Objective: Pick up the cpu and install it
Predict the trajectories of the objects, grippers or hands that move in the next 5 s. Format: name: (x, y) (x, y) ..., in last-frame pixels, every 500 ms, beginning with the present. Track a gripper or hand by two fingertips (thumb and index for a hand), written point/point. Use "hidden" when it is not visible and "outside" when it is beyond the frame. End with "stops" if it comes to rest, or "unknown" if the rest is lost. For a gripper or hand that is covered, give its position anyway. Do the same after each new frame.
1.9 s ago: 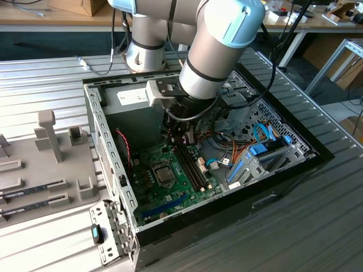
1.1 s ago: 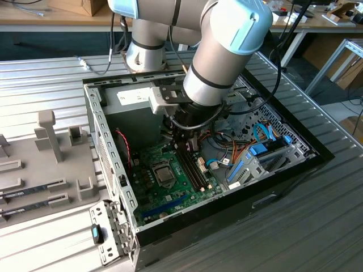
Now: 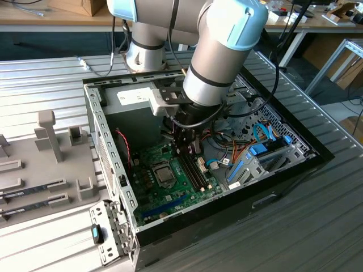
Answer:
gripper: (175, 154)/(175, 155) (177, 159)/(177, 160) (177, 161)/(177, 161) (176, 161)/(176, 161) (176, 164)/(176, 164) (176, 166)/(176, 167) (175, 168)/(175, 169) (176, 171)/(176, 172) (176, 174)/(176, 174) (176, 175)/(176, 175) (181, 173)/(181, 174)

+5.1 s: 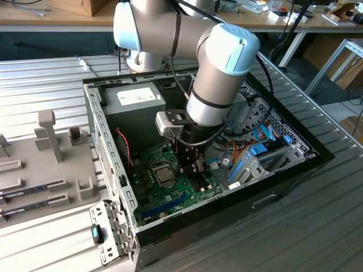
human hand: outside outside outside (362, 219)/(361, 231) (362, 228)/(360, 239) outside outside outside outside outside outside
gripper: (181, 173)/(181, 174) (182, 175)/(182, 175) (183, 176)/(183, 176) (184, 177)/(184, 177) (183, 177)/(183, 178) (182, 178)/(182, 178) (181, 178)/(181, 178) (180, 177)/(180, 178) (176, 178)/(176, 179) (175, 179)/(175, 179) (178, 180)/(178, 180)

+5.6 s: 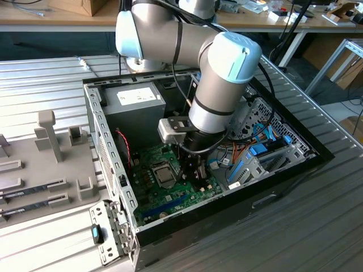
human hand: outside outside outside outside outside outside outside (358, 181)/(354, 206) (359, 189)/(355, 211) (361, 198)/(356, 216) (362, 207)/(357, 222)
gripper: (183, 180)/(184, 180) (184, 181)/(185, 181) (184, 179)/(184, 180) (180, 175)/(180, 176) (180, 172)/(180, 173) (181, 171)/(181, 171) (181, 172)/(181, 173) (184, 177)/(184, 178) (183, 177)/(183, 177) (179, 171)/(179, 171) (176, 172)/(176, 172)

